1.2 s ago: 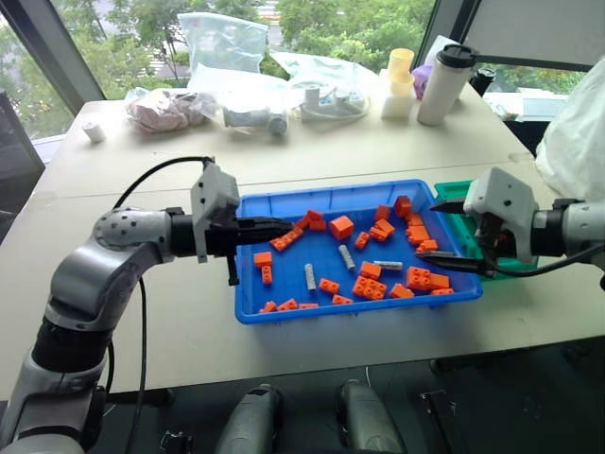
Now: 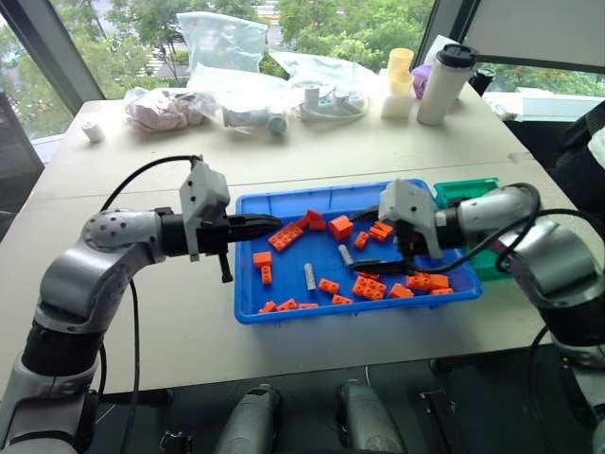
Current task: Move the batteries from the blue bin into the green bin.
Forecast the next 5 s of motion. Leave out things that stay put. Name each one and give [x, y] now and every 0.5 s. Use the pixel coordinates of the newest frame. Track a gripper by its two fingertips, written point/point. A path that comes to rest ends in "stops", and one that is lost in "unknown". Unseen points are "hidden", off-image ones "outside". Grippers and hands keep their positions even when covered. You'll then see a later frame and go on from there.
gray battery: [310, 276] [310, 276] [310, 276] [357, 260] [416, 239] [475, 219] [475, 219] [475, 219] hidden hidden hidden
gray battery: [346, 256] hidden hidden hidden hidden [346, 256] [346, 255] [345, 254] [360, 227] hidden hidden
left gripper: [282, 220]/[281, 225] [281, 220]/[280, 225] [281, 221]/[280, 226] [286, 223]/[285, 228] [293, 226]/[292, 230] [300, 228]/[299, 233] [298, 227]/[297, 232] stops
right gripper: [348, 219]/[348, 267] [321, 239]/[323, 282] [306, 257]/[313, 297] [363, 240]/[355, 270] [436, 216]/[412, 239] [509, 191]/[469, 208] [455, 201]/[426, 215] [395, 228]/[379, 238] [361, 222]/[355, 231] [375, 227]/[366, 246] [389, 232]/[377, 261]

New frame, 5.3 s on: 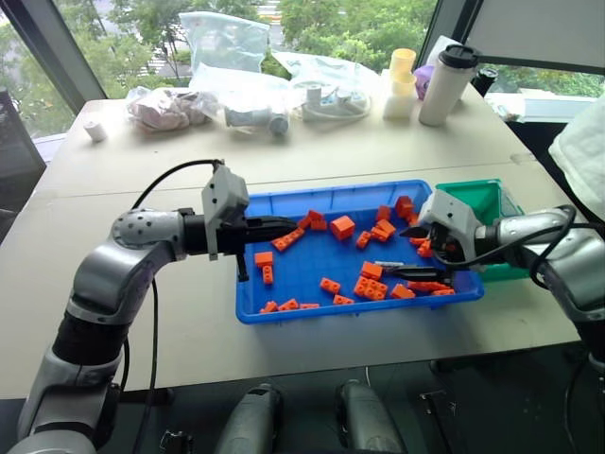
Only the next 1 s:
gray battery: [388, 265] [424, 217] [469, 157]
right gripper: [398, 235]/[383, 270] [430, 204]/[422, 228] [472, 155]/[464, 164]

